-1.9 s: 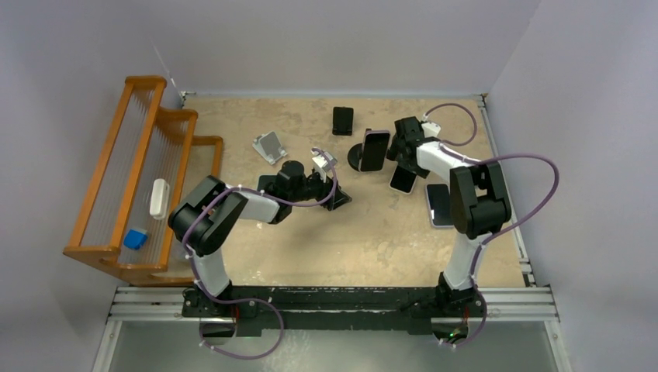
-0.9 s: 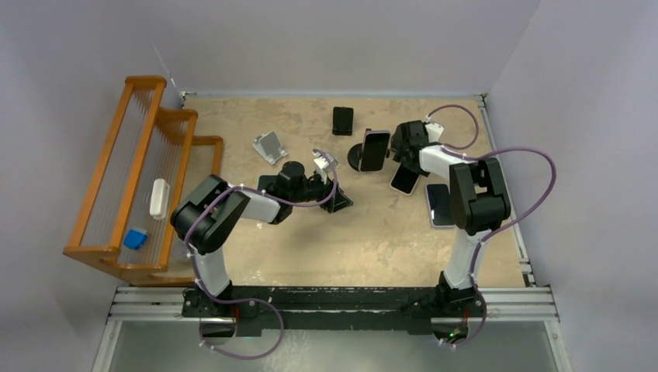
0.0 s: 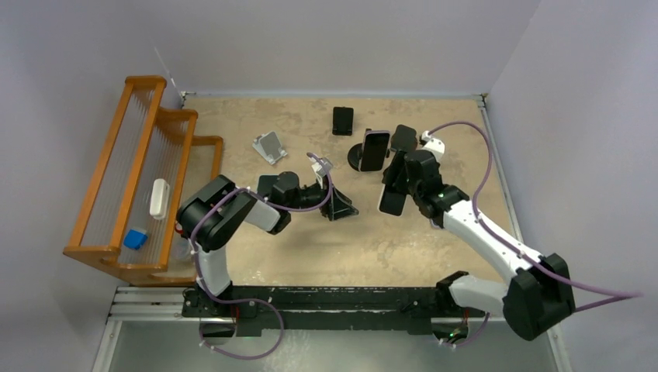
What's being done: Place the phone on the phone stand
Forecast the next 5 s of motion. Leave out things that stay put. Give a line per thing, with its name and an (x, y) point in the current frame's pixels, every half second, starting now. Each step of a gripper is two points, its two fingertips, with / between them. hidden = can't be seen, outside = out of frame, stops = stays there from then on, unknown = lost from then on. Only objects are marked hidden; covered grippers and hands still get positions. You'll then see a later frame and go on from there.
black phone with white case: (394, 193) (375, 203) (357, 196) (343, 194) (329, 186) (328, 180) (329, 179) (326, 189) (325, 196) stops
robot's left gripper: (352, 201)/(358, 210) (358, 195)/(364, 203) (359, 200)/(362, 204) (347, 201)/(348, 202) (332, 191)/(333, 191) (333, 186)/(333, 186) (333, 187)/(333, 188) (336, 182)/(334, 187) (323, 165)/(322, 169) (325, 167)/(323, 176) (326, 168)/(325, 173)
robot's right gripper: (388, 171)/(410, 179) (364, 184)/(387, 187) (348, 180)/(372, 182) (358, 174)/(387, 173) (338, 202)/(355, 192) (328, 208)/(341, 197) (326, 208)/(331, 202) (325, 212)/(326, 211) (327, 219)/(328, 217) stops

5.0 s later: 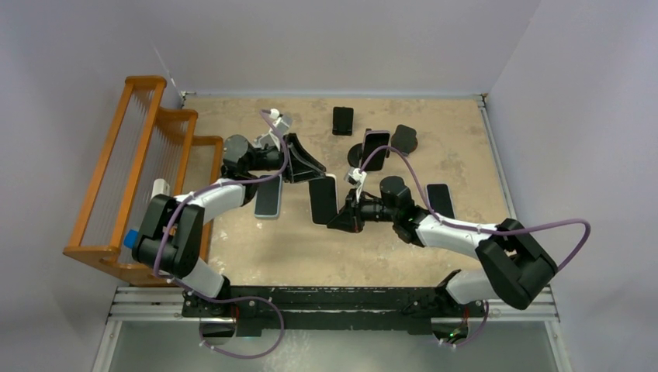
black phone with white case: (323, 199) (323, 201) (320, 196) (304, 167) (279, 134) (265, 135) (268, 141) stops
robot's left gripper: (326, 168)/(325, 173) (329, 174)/(328, 179) (329, 178)/(329, 180) (306, 143)/(306, 146) (277, 112)/(279, 113) (260, 113)/(262, 115) (263, 120)/(265, 121) (263, 116)/(265, 117) (264, 118)/(265, 119) (266, 118)/(268, 119) (262, 110)/(272, 118)
robot's right gripper: (327, 223)/(328, 222) (327, 224)/(328, 222) (323, 229)/(330, 215) (340, 184)/(359, 163) (342, 190)/(362, 170) stops

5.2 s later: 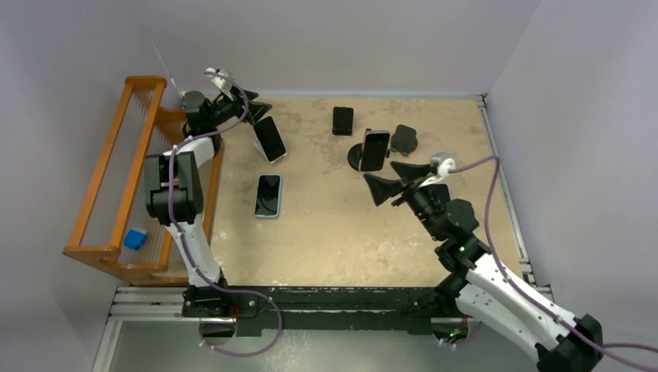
black phone with lavender case: (440, 206) (440, 206) (440, 206) (440, 206) (440, 206) (412, 203) (399, 201) (398, 200) (398, 200) (392, 205) (382, 215)
robot's left gripper: (259, 94)/(271, 105) (279, 72)/(293, 89) (277, 66)/(292, 84) (278, 71)/(293, 87) (278, 71)/(293, 88) (280, 88)/(294, 103) (334, 128)/(344, 143) (329, 154)/(341, 166) (328, 163)/(340, 173) (326, 178)/(338, 187) (334, 203)/(344, 211)
robot's right gripper: (366, 173)/(390, 161) (429, 155)/(450, 173) (456, 180)/(466, 207) (457, 179)/(464, 206) (455, 177)/(461, 204) (405, 184)/(417, 209) (403, 185)/(415, 211) (401, 174)/(416, 196) (406, 177)/(423, 196) (398, 185)/(406, 193) (361, 192)/(369, 200)

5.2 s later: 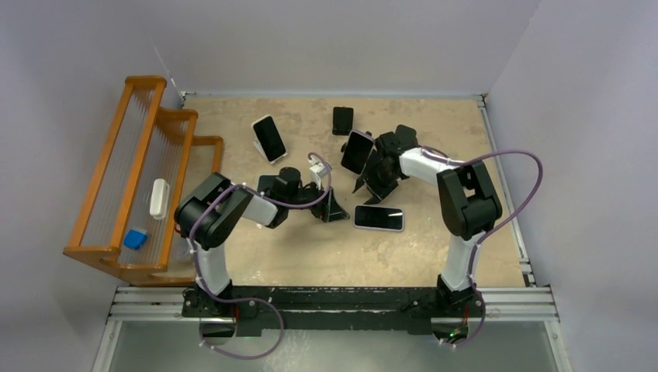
robot's left gripper: (340, 207)/(349, 215) (347, 205)/(361, 216) (355, 210)/(367, 230) (361, 199)/(363, 224) (371, 207)/(368, 231) (373, 212)/(373, 237) (371, 207)/(373, 232) (364, 203)/(368, 229) (366, 205)/(369, 231) (370, 214)/(371, 230) (362, 213)/(363, 222)
robot's right gripper: (356, 194)/(366, 205) (377, 188)/(390, 209) (397, 171)/(415, 188) (392, 173)/(411, 185) (392, 171)/(411, 182) (392, 171)/(412, 182) (390, 173)/(410, 184) (388, 174)/(408, 185) (386, 177)/(406, 187) (385, 178)/(405, 187) (382, 181)/(402, 188)

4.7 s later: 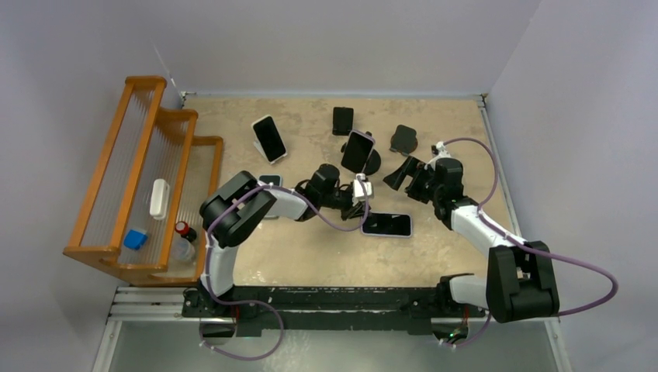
black phone with lavender case: (387, 224) (387, 224) (387, 224) (387, 224) (387, 224) (387, 223) (387, 223) (387, 225) (386, 225) (379, 210) (376, 205)
robot's left gripper: (371, 211)/(372, 215) (359, 206)/(362, 221) (339, 183)/(351, 194) (330, 186)/(343, 194) (329, 188)/(342, 196) (331, 185)/(344, 194) (331, 186)/(344, 195) (330, 189)/(343, 198) (334, 196)/(346, 204) (347, 214)/(355, 221) (344, 209)/(355, 216)
robot's right gripper: (385, 178)/(405, 187) (384, 176)/(405, 182) (398, 166)/(416, 188) (386, 198)/(398, 226) (384, 217)/(394, 243) (390, 196)/(397, 224) (387, 212)/(393, 239) (384, 215)/(389, 241) (382, 218)/(387, 237) (374, 199)/(378, 221) (370, 195)/(374, 216)

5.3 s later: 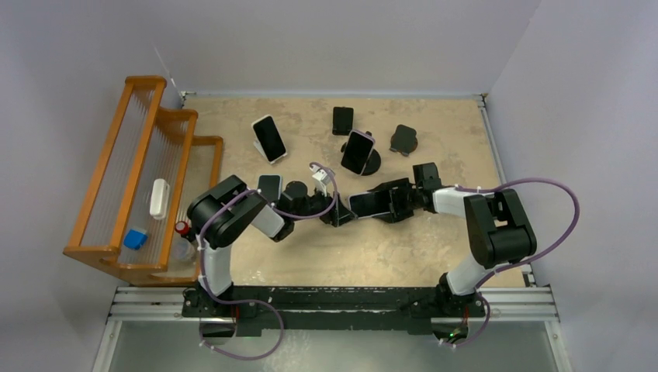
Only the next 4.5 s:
black phone with lavender case: (375, 203) (374, 202) (373, 201) (371, 202) (365, 194) (358, 192) (352, 200) (345, 211) stops
robot's left gripper: (347, 208)/(357, 216) (352, 206)/(362, 214) (351, 212)/(353, 214) (353, 209)/(355, 211) (351, 209)/(352, 210) (345, 199)/(346, 201) (335, 184)/(336, 187) (326, 210)/(326, 213) (329, 205)/(329, 209) (332, 205)/(332, 209)
robot's right gripper: (369, 193)/(373, 215) (367, 192)/(371, 213) (366, 192)/(370, 213) (362, 193)/(367, 214) (360, 192)/(365, 211) (383, 174)/(403, 181) (365, 185)/(382, 168) (366, 197)/(379, 170) (350, 214)/(357, 189) (338, 217)/(343, 198)

